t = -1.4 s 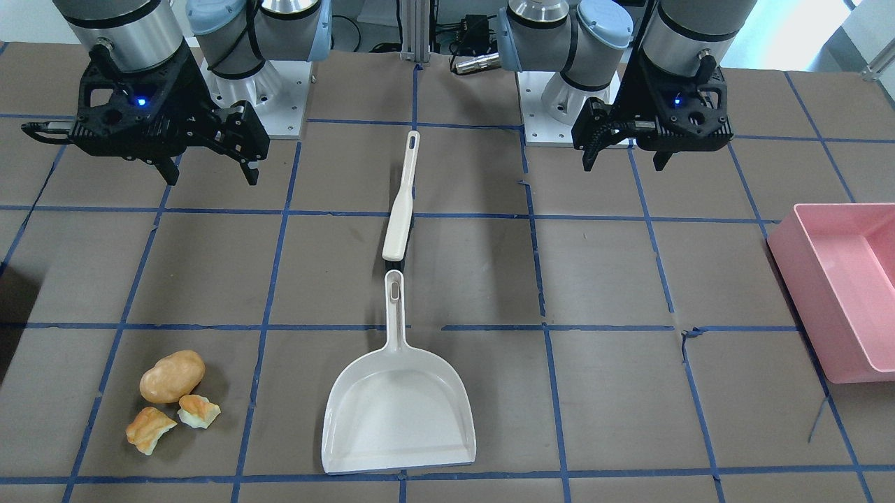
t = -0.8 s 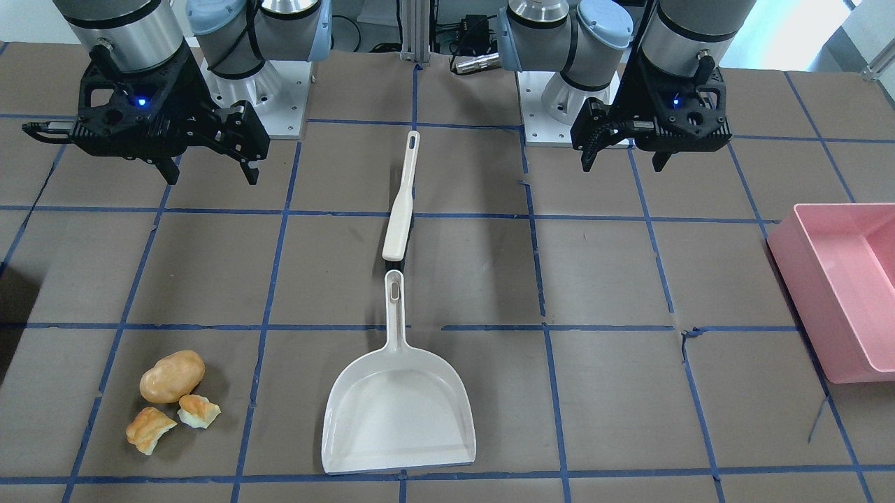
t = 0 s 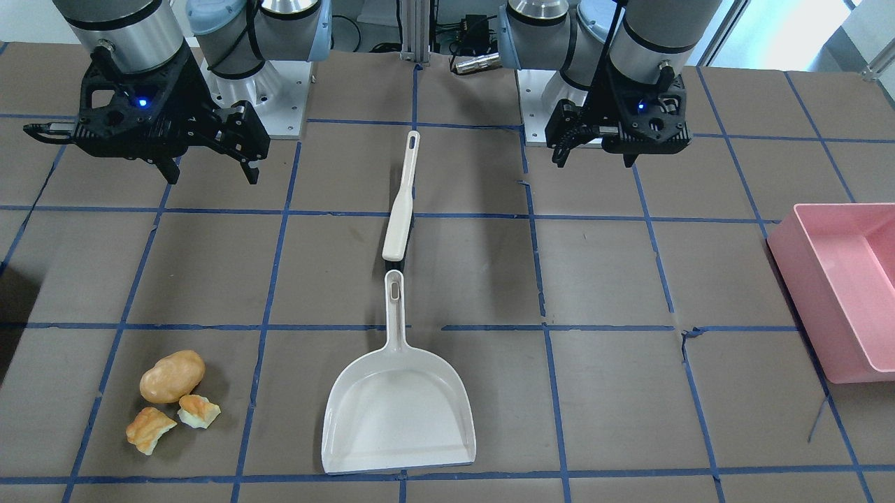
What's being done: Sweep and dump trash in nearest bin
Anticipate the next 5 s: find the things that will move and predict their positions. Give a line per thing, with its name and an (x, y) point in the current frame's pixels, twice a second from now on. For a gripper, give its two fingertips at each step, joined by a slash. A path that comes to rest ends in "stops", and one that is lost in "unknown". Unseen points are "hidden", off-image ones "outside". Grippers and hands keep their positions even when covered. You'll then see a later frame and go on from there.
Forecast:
white brush with black bristles: (401, 203) (401, 203) (401, 203) (401, 203) (401, 203) (401, 203) (400, 205) (398, 207) (397, 208) (392, 207) (417, 214)
robot's left gripper: (620, 163)/(559, 163) (537, 148)/(479, 146) (486, 145)/(433, 137) (455, 171)/(406, 160) (440, 163)/(393, 155) (433, 163)/(388, 154) (429, 163)/(386, 154) (425, 163)/(386, 155) (418, 167)/(402, 164) (412, 165)/(399, 162) (413, 159)/(399, 156)
robot's right gripper: (253, 180)/(179, 180) (253, 179)/(180, 179) (257, 176)/(184, 176) (257, 176)/(185, 176) (256, 177)/(183, 177) (255, 177)/(183, 177) (254, 177)/(182, 177) (255, 176)/(183, 177) (256, 176)/(184, 176) (257, 182)/(185, 183) (282, 237)/(215, 240)

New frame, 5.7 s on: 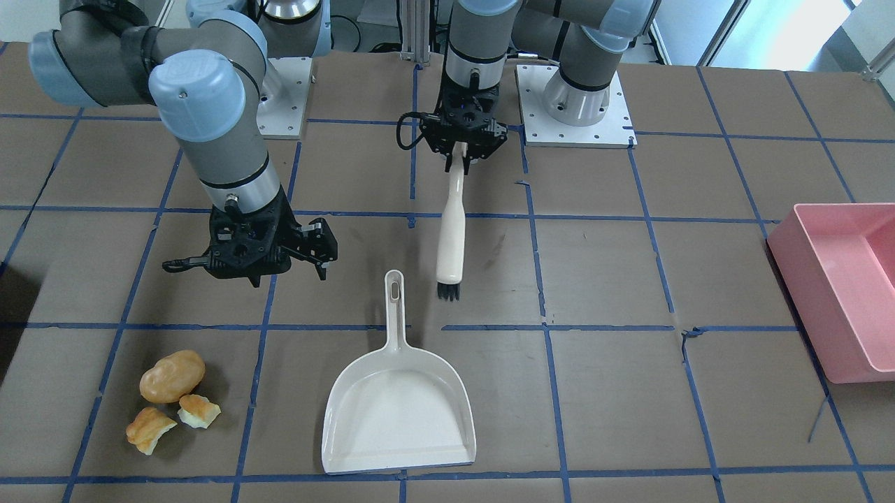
white brush with black bristles: (452, 225) (490, 248) (528, 272) (566, 295) (563, 298) (555, 298) (547, 299) (469, 322) (371, 352) (273, 382) (225, 387)
white dustpan: (399, 400) (399, 400) (399, 400) (399, 400) (325, 402) (241, 406) (158, 409) (119, 403) (94, 394) (69, 386) (63, 383)
robot's left gripper: (462, 172)/(447, 170) (518, 194)/(502, 194) (541, 222)/(526, 222) (563, 230)/(548, 230) (566, 231)/(551, 231) (565, 231)/(550, 231) (554, 233)/(539, 233) (482, 245)/(466, 244) (362, 292)/(345, 290) (271, 317)/(254, 316) (250, 305)/(234, 304)
robot's right gripper: (322, 277)/(261, 284) (388, 300)/(331, 308) (426, 299)/(374, 306) (419, 305)/(380, 311) (404, 312)/(385, 315) (323, 314)/(302, 316) (168, 300)/(142, 305) (4, 301)/outside outside outside outside

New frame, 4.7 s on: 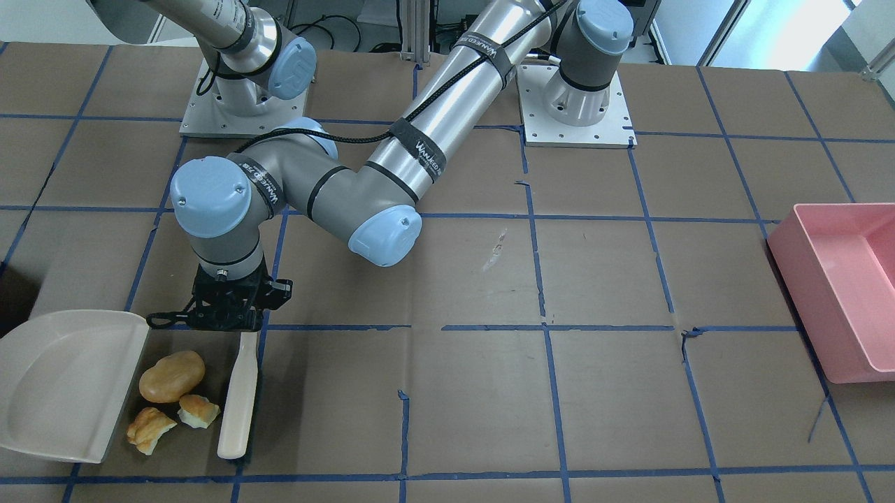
white brush with black bristles: (239, 393) (218, 383) (197, 374) (173, 361) (149, 347) (152, 352) (165, 363) (177, 375) (189, 383) (201, 391) (200, 388)
white dustpan: (60, 383) (65, 384) (70, 384) (74, 384) (77, 384) stops
brown oval bread roll: (172, 376) (166, 377) (159, 377) (141, 366) (122, 355) (119, 348) (121, 342) (122, 336) stops
larger bread chunk: (150, 429) (143, 430) (137, 432) (131, 429) (126, 427) (133, 422) (143, 417) (154, 411) (160, 410) stops
smaller bread chunk: (199, 411) (182, 411) (166, 411) hidden hidden hidden hidden (124, 372) stops
robot's left gripper: (262, 316)/(245, 315) (246, 301)/(229, 300) (223, 304)/(206, 303) (193, 293)/(176, 292) (181, 278)/(164, 276) (171, 265)/(155, 262) (172, 259)/(157, 256) (204, 295)/(187, 293) (223, 312)/(206, 311) stops

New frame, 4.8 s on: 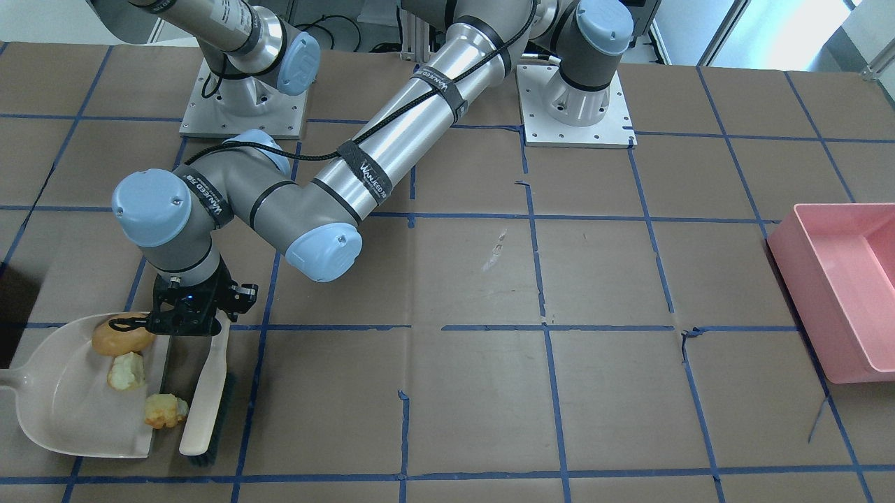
white brush with black bristles: (208, 395) (187, 376) (166, 356) (159, 353) (151, 350) (215, 343) (357, 330) (411, 276) (420, 240) (429, 205) (422, 201)
white dustpan: (83, 384) (86, 386) (90, 387) (96, 390) (102, 394) (81, 387) (30, 363) (3, 298) hidden hidden hidden
brown oval bread roll: (123, 335) (127, 335) (132, 335) (135, 338) (138, 341) (116, 333) (60, 311) (1, 284) hidden hidden hidden
larger bread chunk: (165, 411) (164, 407) (163, 403) (157, 409) (150, 415) (105, 411) (22, 398) hidden hidden hidden hidden
smaller bread chunk: (126, 370) (129, 371) (133, 372) (139, 377) (145, 382) (117, 375) (56, 358) hidden hidden hidden hidden
robot's left gripper: (234, 320)/(218, 319) (216, 306)/(200, 305) (200, 288)/(184, 287) (169, 273)/(152, 271) (165, 261)/(148, 258) (246, 280)/(228, 279) (369, 247)/(353, 246) (446, 183)/(431, 184) (453, 157)/(439, 158) (434, 145)/(420, 145) (430, 133)/(416, 133)

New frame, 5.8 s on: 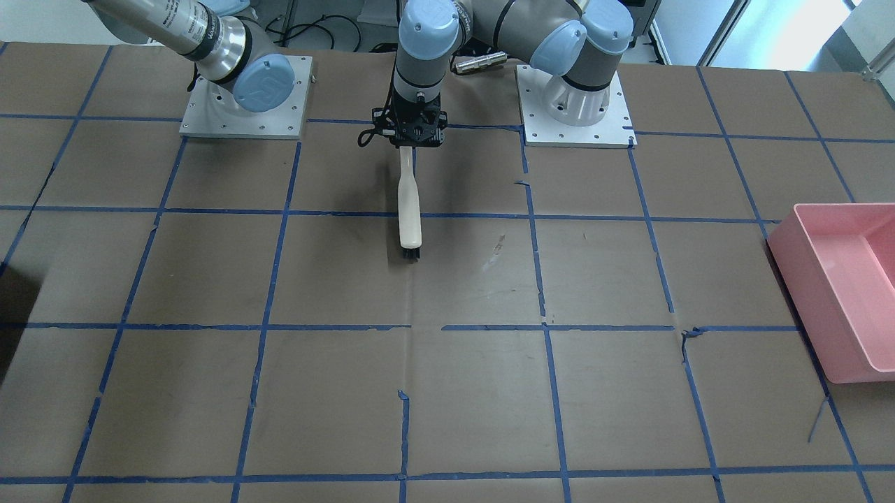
white dustpan: hidden hidden (8, 224) (29, 262) (57, 314) (86, 365) (175, 391) (267, 412) (346, 416) (369, 414) (393, 412)
robot's left gripper: (411, 147)/(398, 146) (413, 147)/(400, 146) (419, 147)/(406, 146) (420, 147)/(404, 147) (429, 146)/(386, 143) (430, 154)/(382, 147) (500, 193)/(445, 185) (619, 222)/(558, 216) (655, 202)/(591, 196) (644, 189)/(580, 182) (654, 171)/(588, 163)
robot's right gripper: outside outside outside outside outside (32, 258)/(9, 272) (126, 284)/(102, 296) (248, 299)/(224, 307) (340, 307)/(318, 311) (380, 308)/(359, 310) (405, 315)/(385, 316)

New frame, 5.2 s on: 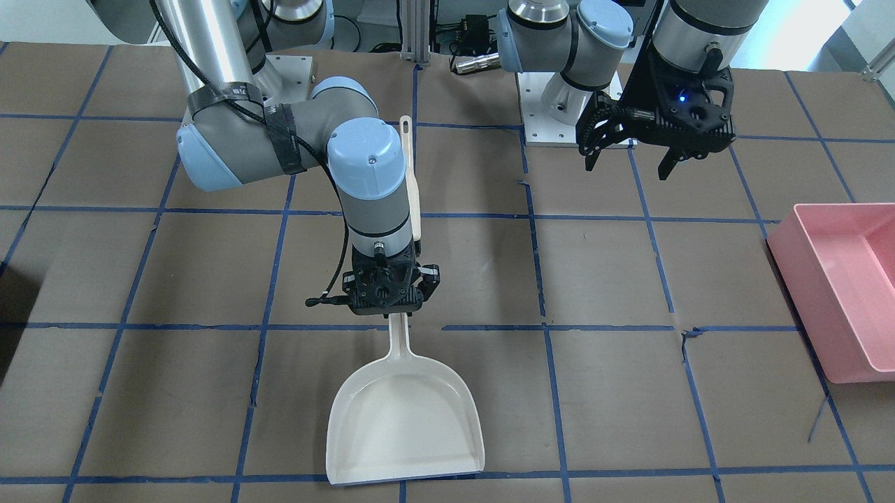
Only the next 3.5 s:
robot's left gripper: (656, 175)/(590, 167) (652, 179)/(586, 171) (643, 174)/(579, 169) stops
robot's right gripper: (409, 313)/(389, 315) (411, 315)/(392, 316) (418, 318)/(392, 319) (435, 322)/(385, 323) (386, 299)/(321, 297) (279, 226)/(206, 221) (275, 187)/(201, 184) (275, 177)/(203, 174)

